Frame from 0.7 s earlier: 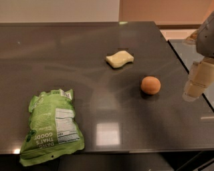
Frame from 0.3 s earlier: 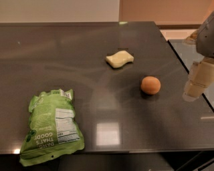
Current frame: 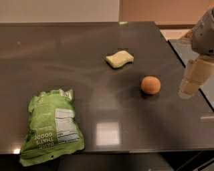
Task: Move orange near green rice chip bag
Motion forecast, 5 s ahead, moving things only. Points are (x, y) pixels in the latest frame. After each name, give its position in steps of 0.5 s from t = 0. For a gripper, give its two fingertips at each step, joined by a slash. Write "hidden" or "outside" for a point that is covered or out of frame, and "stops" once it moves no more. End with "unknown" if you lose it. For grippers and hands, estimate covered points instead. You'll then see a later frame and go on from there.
orange: (150, 85) (150, 85) (150, 85) (150, 85) (150, 85) (150, 85) (151, 89) (149, 87) (139, 85) (125, 85) (113, 93)
robot gripper: (184, 96)/(179, 41) (176, 96)/(170, 47) (168, 99)/(162, 53) (162, 104)/(156, 60) (159, 107)/(152, 64) (155, 108)/(148, 68) (150, 99)/(146, 79) (148, 96)/(144, 78) (138, 94)/(134, 75) (125, 95)/(119, 75) (113, 102)/(106, 82)

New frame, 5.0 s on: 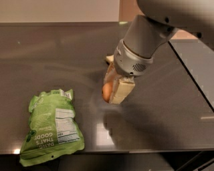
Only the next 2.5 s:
orange: (113, 93) (107, 102) (105, 106) (103, 108) (101, 110) (100, 108)
robot gripper: (113, 102)/(106, 82) (108, 112)/(100, 91) (105, 117)/(97, 95) (103, 118)/(96, 97) (101, 120)/(94, 99) (100, 118)/(93, 98)

